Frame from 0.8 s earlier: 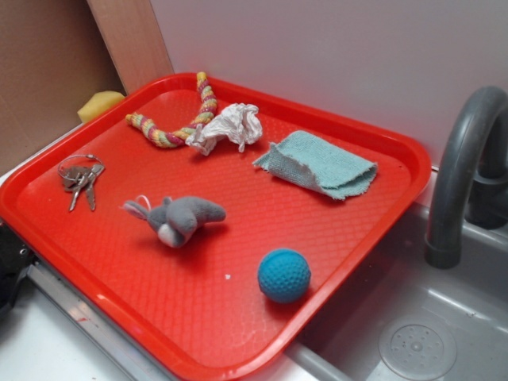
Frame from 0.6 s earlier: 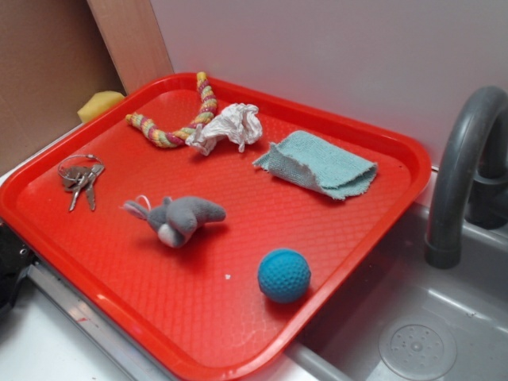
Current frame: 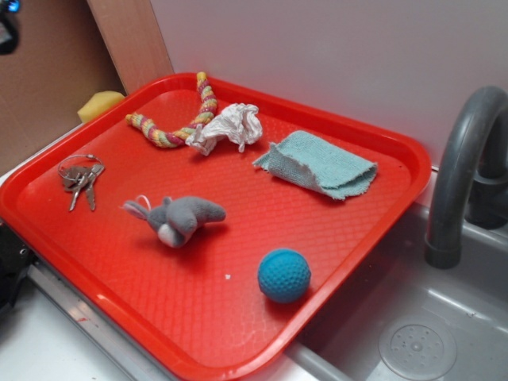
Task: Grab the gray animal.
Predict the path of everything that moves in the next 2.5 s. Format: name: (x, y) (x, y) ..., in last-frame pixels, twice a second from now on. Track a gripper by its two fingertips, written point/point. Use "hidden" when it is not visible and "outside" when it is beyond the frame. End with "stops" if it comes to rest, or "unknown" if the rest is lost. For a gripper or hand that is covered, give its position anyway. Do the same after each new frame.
gray plush animal: (179, 219) (179, 221) (181, 230) (182, 239) (168, 215) (102, 105)
robot's right gripper: (12, 15)/(16, 41) (110, 74)/(76, 115) (174, 169)/(126, 204) (201, 218)/(148, 250) (187, 219)/(152, 242) (95, 87)/(77, 113)

